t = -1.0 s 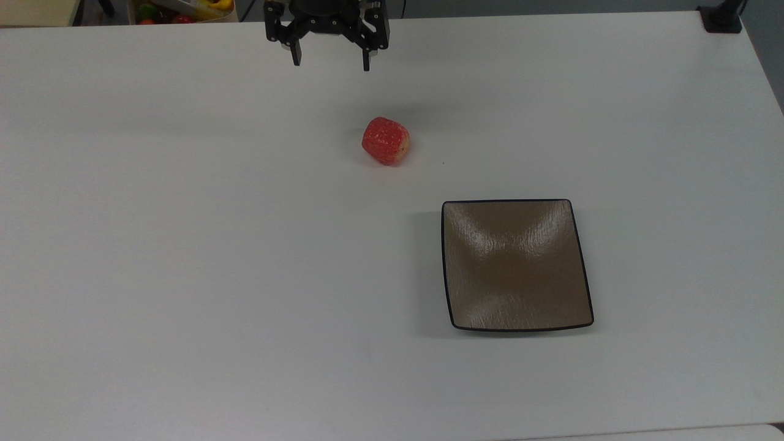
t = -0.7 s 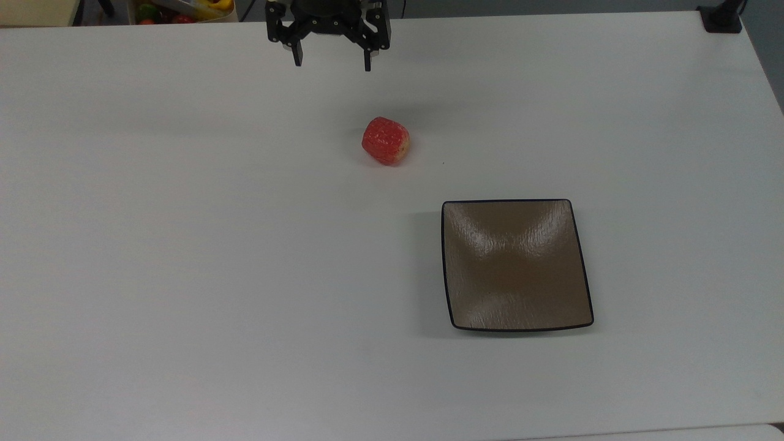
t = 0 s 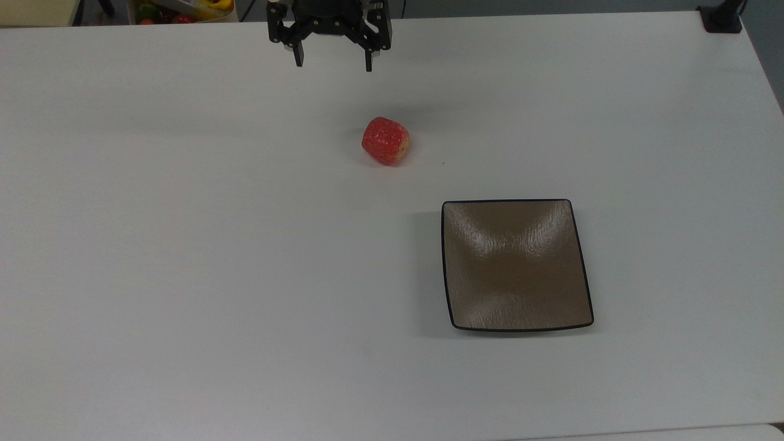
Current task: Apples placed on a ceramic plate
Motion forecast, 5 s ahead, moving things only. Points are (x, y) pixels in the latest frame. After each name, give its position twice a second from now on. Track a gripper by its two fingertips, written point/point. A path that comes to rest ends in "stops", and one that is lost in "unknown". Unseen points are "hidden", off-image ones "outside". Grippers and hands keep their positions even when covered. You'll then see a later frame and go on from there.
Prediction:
red apple: (386, 141) (386, 141) (386, 141) (386, 141) (386, 141) (386, 141) (386, 141) (386, 141) (386, 142) (388, 147) (401, 156)
gripper: (298, 62)/(365, 68) (313, 66)/(379, 71) (341, 85)/(403, 86) (345, 90)/(407, 90) (347, 91)/(409, 88) (364, 111)/(420, 96) (352, 130)/(397, 103) (356, 138)/(396, 109) (363, 144)/(396, 117) (369, 150)/(396, 130) (375, 153)/(408, 137)

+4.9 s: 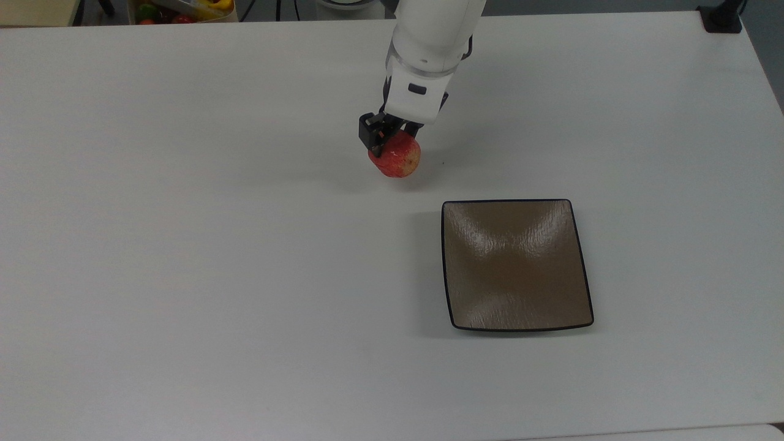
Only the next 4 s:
red apple: (394, 152) (441, 176) (473, 212) (520, 263) (516, 255) (513, 247) stops
gripper: (373, 153)/(404, 137) (420, 177)/(457, 167) (462, 210)/(501, 206) (458, 222)/(516, 219) (432, 184)/(489, 188) (402, 89)/(459, 91) (346, 53)/(412, 63) (305, 56)/(372, 67) (314, 71)/(379, 78)

